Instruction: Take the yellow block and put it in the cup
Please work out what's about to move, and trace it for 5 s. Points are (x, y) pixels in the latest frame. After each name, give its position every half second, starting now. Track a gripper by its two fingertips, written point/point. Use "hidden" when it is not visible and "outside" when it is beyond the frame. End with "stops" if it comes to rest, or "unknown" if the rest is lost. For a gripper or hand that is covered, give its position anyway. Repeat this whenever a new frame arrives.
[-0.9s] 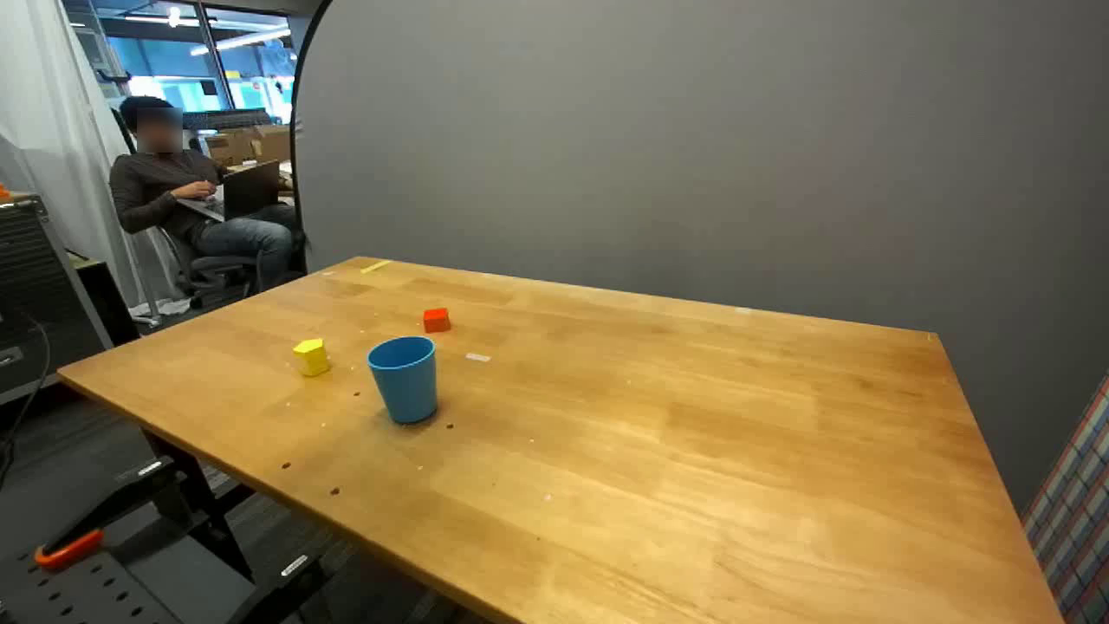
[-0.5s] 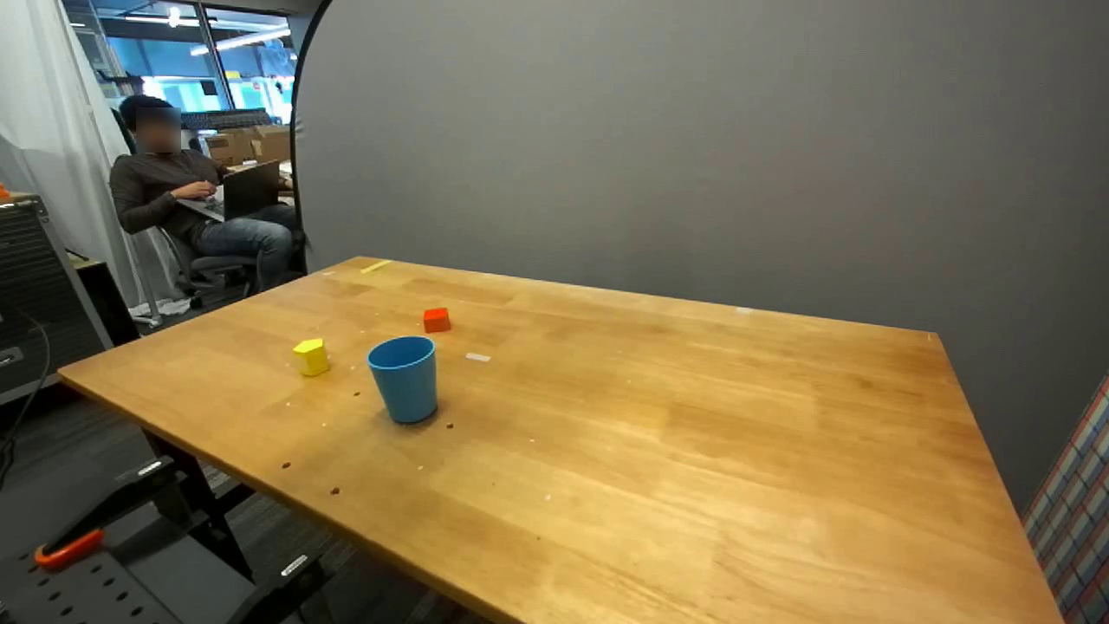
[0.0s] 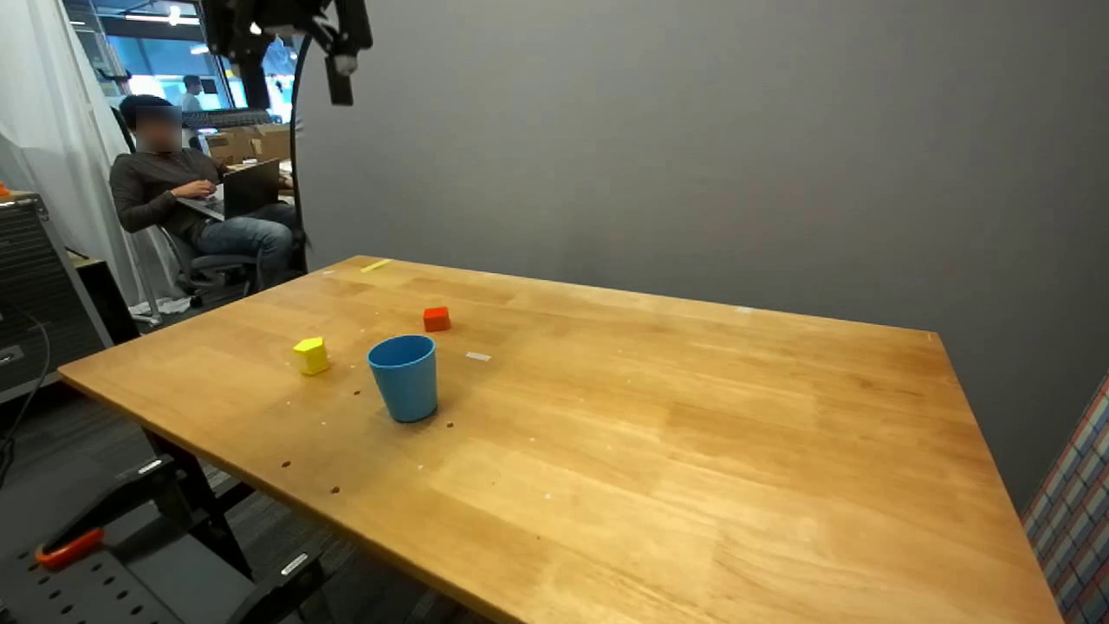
yellow block: (312, 357) (312, 357) (312, 357) (312, 357) (312, 357) (311, 357) (325, 337) (384, 283) (395, 291) (407, 300) (414, 314)
gripper: (342, 106)/(265, 112) (281, 251)/(208, 254) (309, 313)/(241, 321) (336, 328)/(271, 336) (336, 341)/(271, 345) (326, 359)/(283, 361) (329, 357)/(299, 358) (413, 278)/(387, 282) (441, 271)/(414, 274) (427, 292)/(401, 292) (419, 327)/(394, 323)

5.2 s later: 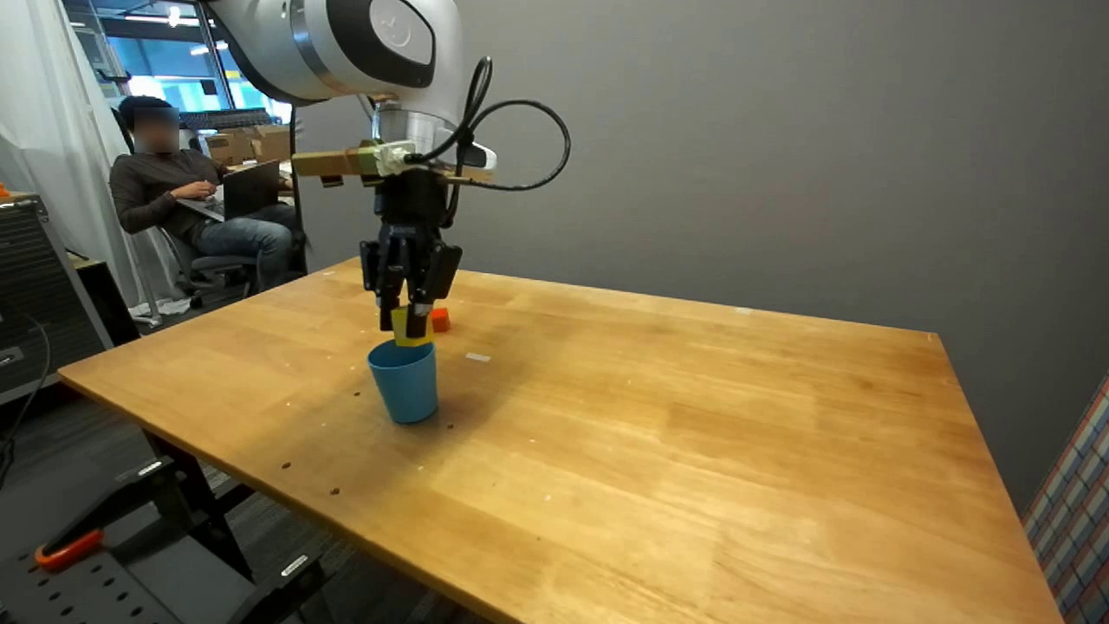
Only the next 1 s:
yellow block: (412, 326) (412, 348) hidden
gripper: (416, 337)/(391, 333) (419, 340)/(385, 332) (435, 302)/(380, 292)

